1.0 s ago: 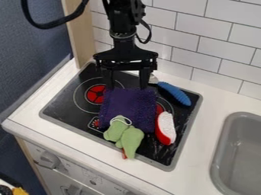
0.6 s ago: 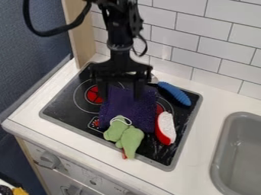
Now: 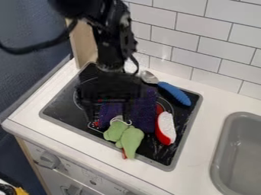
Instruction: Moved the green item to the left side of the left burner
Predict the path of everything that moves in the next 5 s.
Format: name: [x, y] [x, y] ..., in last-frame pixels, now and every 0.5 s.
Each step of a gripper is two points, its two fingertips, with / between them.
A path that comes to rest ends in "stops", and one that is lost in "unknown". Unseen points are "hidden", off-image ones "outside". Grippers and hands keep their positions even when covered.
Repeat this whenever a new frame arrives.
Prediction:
green plush toy: [124, 137] [126, 137] [131, 139] [134, 140] [134, 144] [122, 128] [108, 105] [104, 91] [101, 77] [100, 72] [94, 77]
black robot gripper: [91, 121]/[126, 121] [92, 134]/[126, 131] [102, 136]/[136, 133] [114, 136]/[140, 133] [118, 139]/[137, 137] [105, 123]/[124, 121] [92, 100]/[111, 98] [89, 88]/[107, 84] [87, 75]/[103, 71] [84, 73]/[103, 67] [81, 71]/[106, 63]

